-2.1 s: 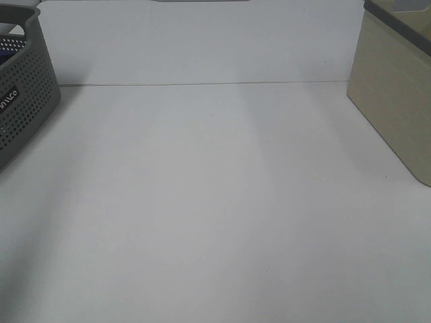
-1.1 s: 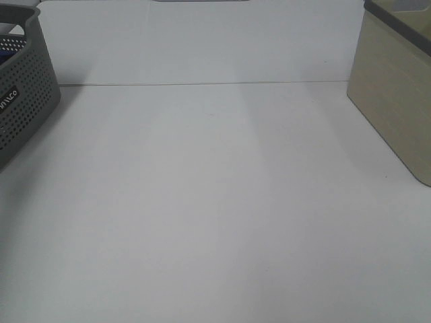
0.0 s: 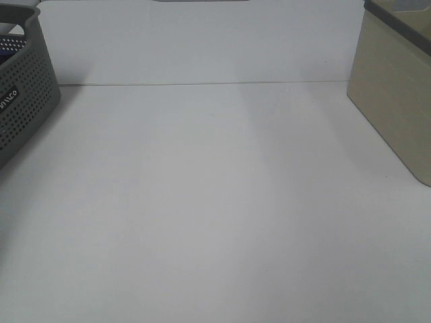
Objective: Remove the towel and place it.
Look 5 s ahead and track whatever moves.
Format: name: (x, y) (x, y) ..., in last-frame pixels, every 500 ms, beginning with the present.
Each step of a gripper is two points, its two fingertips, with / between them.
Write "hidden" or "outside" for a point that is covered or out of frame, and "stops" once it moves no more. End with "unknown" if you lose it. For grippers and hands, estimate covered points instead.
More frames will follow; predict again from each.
blue towel: (5, 57) (5, 57) (5, 57) (5, 57) (4, 56) (3, 56) (27, 57) (57, 57) (86, 65) (100, 72) (100, 73)
right gripper: outside outside outside outside outside outside outside outside (298, 107)/(326, 71) (227, 108)/(246, 79) (185, 109)/(205, 83)

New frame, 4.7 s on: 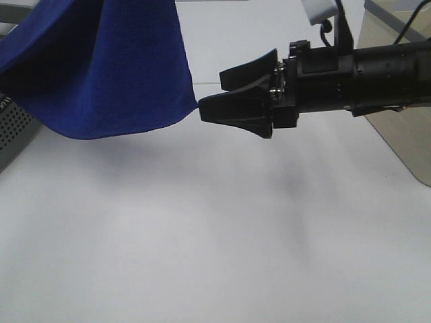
blue towel: (101, 73) (100, 73) (99, 73) (103, 71) (119, 62) (166, 66) (213, 70) (239, 73) (218, 71) (199, 66) (201, 57)
right gripper: (199, 110)/(220, 81) (178, 109)/(197, 85) (161, 107)/(177, 89) (172, 101)/(173, 97) (191, 100)/(192, 96) outside outside outside outside outside outside

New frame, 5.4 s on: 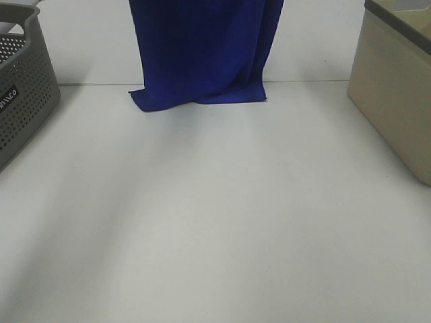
blue towel: (203, 50) (201, 52) (198, 59) (200, 80) (202, 132) (205, 184) (203, 222) (203, 233) stops

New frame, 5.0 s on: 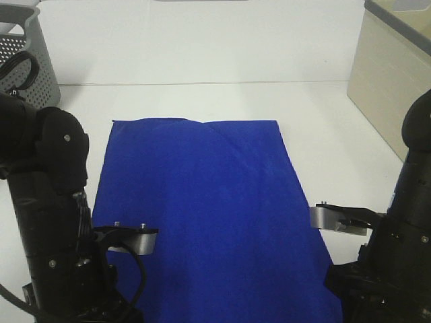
left gripper: outside outside (78, 255)/(118, 264) (76, 155)/(112, 157) (84, 129)/(119, 131) (95, 129)/(127, 130) (95, 131)/(127, 132) (96, 132)/(128, 134) (98, 135)/(129, 137) (106, 135)/(136, 136) (120, 134)/(142, 134)
right gripper: outside outside (319, 177)/(352, 178) (324, 92)/(354, 99) (308, 92)/(335, 96) (291, 109)/(316, 111) (284, 129)/(317, 128) (260, 127)/(293, 128) (256, 130)/(288, 131) (249, 128)/(281, 130) (251, 129)/(273, 129)

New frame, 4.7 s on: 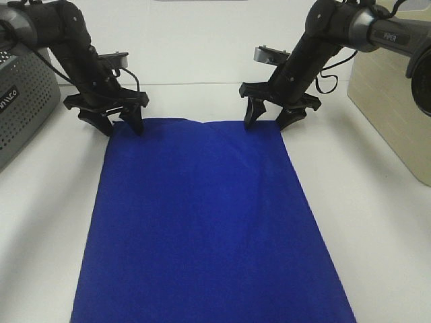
blue towel: (206, 233) (207, 233) (207, 233) (215, 216) (213, 207) (212, 206) (213, 206) (211, 211) stops
left gripper: (109, 135)/(139, 135) (126, 134)/(143, 134) (143, 133)/(146, 133) (147, 94)/(150, 93) (151, 69)/(155, 67) (168, 70)/(172, 67) (168, 73)/(172, 71) (169, 88)/(173, 85) (169, 88)/(173, 85) (156, 97)/(170, 93) (115, 71)/(149, 74)
right gripper: (247, 128)/(279, 129) (252, 129)/(270, 129) (257, 130)/(261, 129) (266, 81)/(270, 80) (269, 65)/(272, 64) (271, 64)/(275, 63) (270, 64)/(273, 63) (269, 81)/(273, 80) (268, 83)/(281, 82) (268, 94)/(287, 92) (273, 63)/(305, 63)

